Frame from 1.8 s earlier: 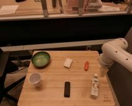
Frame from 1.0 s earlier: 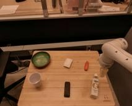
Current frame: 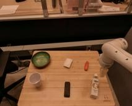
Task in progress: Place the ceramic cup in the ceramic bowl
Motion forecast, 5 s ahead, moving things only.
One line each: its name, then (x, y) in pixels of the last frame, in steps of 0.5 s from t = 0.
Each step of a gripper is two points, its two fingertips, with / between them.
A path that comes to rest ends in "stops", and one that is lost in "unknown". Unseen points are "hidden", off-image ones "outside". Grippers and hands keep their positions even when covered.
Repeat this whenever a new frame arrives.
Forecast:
robot's right gripper: (102, 76)/(98, 61) (97, 75)/(92, 60) (91, 74)/(85, 59) (82, 74)/(76, 59) (75, 74)/(67, 60) (68, 75)/(59, 61) (66, 76)/(57, 63) (64, 77)/(53, 65) (61, 79)/(50, 68) (59, 80)/(47, 69) (57, 80)/(45, 70)

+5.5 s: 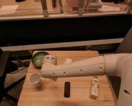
robot's right gripper: (56, 80)/(44, 71) (55, 80)/(42, 71) (55, 79)/(41, 72) (53, 79)/(40, 73) (53, 79)/(39, 73) (52, 79)/(38, 74) (52, 80)/(37, 76) (51, 80)/(37, 77) (51, 81)/(37, 78) (51, 81)/(37, 79) (51, 82)/(37, 79)

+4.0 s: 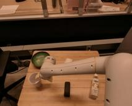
white ceramic cup: (35, 80) (35, 80) (35, 80) (35, 80) (38, 80) (41, 79) (40, 77) (40, 73) (40, 70) (40, 68) (39, 66)
robot's right gripper: (51, 81)/(37, 78) (51, 81)/(37, 79) (51, 82)/(37, 79) (51, 82)/(37, 79) (50, 82)/(38, 80) (47, 82)/(41, 81) (45, 79)/(44, 79) (46, 76)/(45, 76) (46, 72)/(45, 72) (46, 69)/(45, 69) (46, 67)/(45, 67)

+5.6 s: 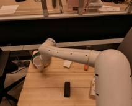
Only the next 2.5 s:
white ceramic cup: (39, 63) (38, 61) (39, 60) (39, 59) (38, 58) (38, 58)
robot's right gripper: (45, 65)/(44, 65) (44, 63)/(43, 63) (44, 62)/(43, 62) (44, 61)/(43, 61) (44, 60)/(43, 60) (44, 59)/(43, 59)

